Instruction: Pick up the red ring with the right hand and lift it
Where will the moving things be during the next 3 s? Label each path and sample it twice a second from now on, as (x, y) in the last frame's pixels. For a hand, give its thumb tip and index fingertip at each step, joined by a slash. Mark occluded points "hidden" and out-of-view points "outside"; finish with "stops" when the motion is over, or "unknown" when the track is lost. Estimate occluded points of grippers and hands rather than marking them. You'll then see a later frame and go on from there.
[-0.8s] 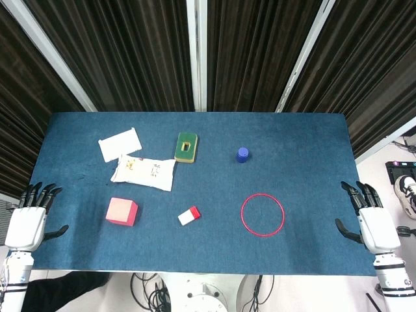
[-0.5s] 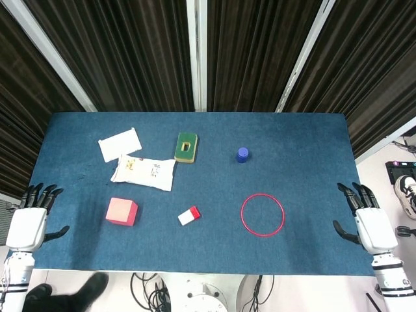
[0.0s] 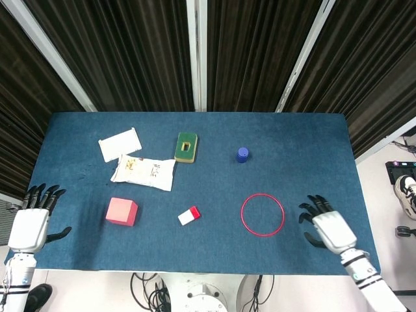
red ring: (263, 214) (263, 214) (263, 214) (265, 210) (272, 178) (261, 155) (246, 150)
right hand: (305, 233)/(300, 222) (283, 233)/(276, 224) (281, 232)/(276, 225) (281, 227)/(278, 223) (288, 197)/(286, 192) (275, 172)/(273, 167) (261, 173)/(254, 148)

